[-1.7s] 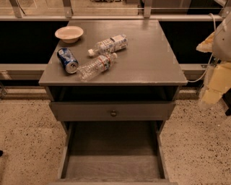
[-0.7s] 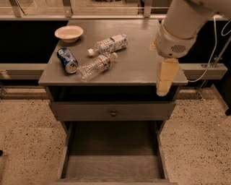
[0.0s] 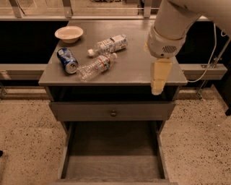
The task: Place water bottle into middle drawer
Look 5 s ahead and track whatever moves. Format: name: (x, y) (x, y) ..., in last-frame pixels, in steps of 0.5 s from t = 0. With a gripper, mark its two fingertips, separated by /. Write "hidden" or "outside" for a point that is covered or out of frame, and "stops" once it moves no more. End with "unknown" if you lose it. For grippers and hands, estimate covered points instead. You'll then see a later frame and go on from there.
clear water bottle with red-striped label: (96, 67) (96, 67) (96, 67) (96, 67) (96, 67) (97, 68) (99, 70) (97, 71) (107, 66) (137, 59) (151, 70)
robot gripper with yellow fingers: (156, 94)/(145, 47) (146, 85)/(124, 44) (136, 76)/(104, 40) (127, 78)/(92, 50) (123, 82)/(88, 57) (117, 86)/(87, 63) (107, 85)/(89, 70) (102, 84)/(87, 71) (105, 79)/(94, 66) (131, 72)/(124, 60) (140, 82)/(138, 68)

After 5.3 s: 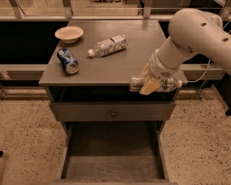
clear water bottle with red-striped label: (154, 84) (154, 87) (150, 94) (142, 109) (140, 112) (134, 126) (127, 139) (126, 152) (122, 159) (120, 159) (116, 161)
robot gripper with yellow fingers: (141, 93)/(141, 78) (141, 95)/(141, 80) (137, 102)/(138, 86) (128, 118)/(130, 101) (127, 120)/(129, 103) (122, 132)/(124, 117) (117, 145)/(119, 132) (116, 157)/(118, 144) (112, 164)/(114, 151) (113, 167)/(114, 148) (114, 173)/(115, 143)

